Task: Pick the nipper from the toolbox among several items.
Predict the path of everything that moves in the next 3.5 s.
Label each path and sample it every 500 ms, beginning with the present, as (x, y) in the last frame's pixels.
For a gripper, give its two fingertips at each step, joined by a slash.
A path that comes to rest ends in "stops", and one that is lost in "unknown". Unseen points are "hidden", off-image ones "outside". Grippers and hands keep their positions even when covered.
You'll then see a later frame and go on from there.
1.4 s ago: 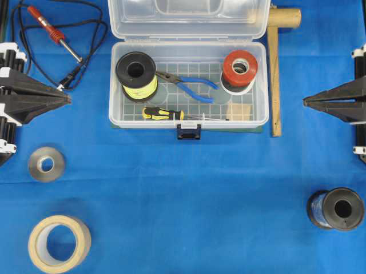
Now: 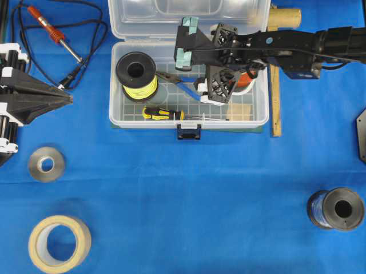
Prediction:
blue-handled nipper pliers: (188, 86) (188, 86) (186, 82) (187, 120) (188, 159) (186, 182) stops
robot's right gripper: (191, 85)/(199, 60) (192, 85)/(196, 71) (190, 76)/(193, 69) (202, 80)/(204, 71) (199, 170)/(199, 160) (196, 181)/(196, 173) (196, 184)/(198, 150) (237, 153)/(237, 114)

